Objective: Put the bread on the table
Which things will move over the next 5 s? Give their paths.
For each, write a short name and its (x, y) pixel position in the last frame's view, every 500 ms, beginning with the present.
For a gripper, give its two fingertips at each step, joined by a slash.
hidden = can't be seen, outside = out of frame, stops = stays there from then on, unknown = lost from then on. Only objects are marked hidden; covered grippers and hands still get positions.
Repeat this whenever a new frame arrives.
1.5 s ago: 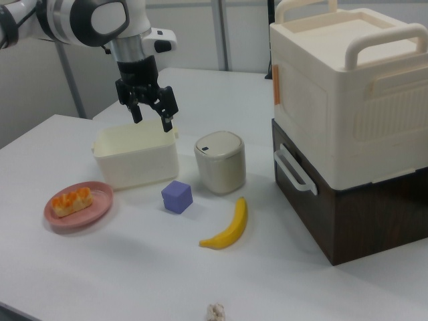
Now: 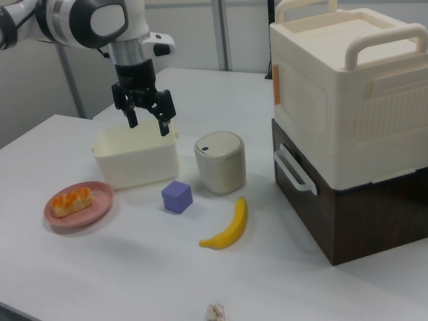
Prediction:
gripper: (165, 134)/(137, 128) (164, 137)/(135, 131) (158, 145)/(129, 138) (137, 160)/(110, 154) (96, 171)/(72, 164) (79, 173)/(60, 162) (72, 192)/(57, 182) (79, 203)/(65, 196) (78, 198)/(64, 190) (79, 199)/(65, 190) (77, 201)/(66, 194)

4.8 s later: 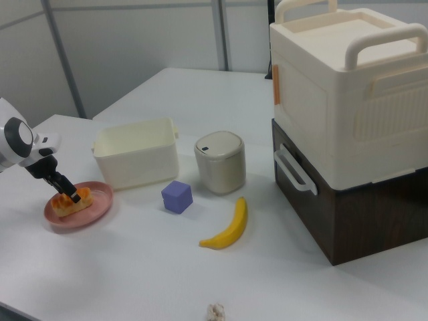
orange-topped bread loaf: (72, 202) (75, 198) (79, 193) (89, 197) (110, 212) (115, 222) (115, 231) (114, 240) stops
gripper: (78, 201)/(65, 192) (77, 198)/(73, 196) (86, 195)/(84, 195) (91, 186)/(88, 187) (119, 205)/(116, 207) (119, 220)/(114, 222) (135, 199)/(107, 209) (155, 161)/(124, 167) (168, 136)/(138, 133) (176, 135)/(148, 129) (168, 129)/(142, 122)

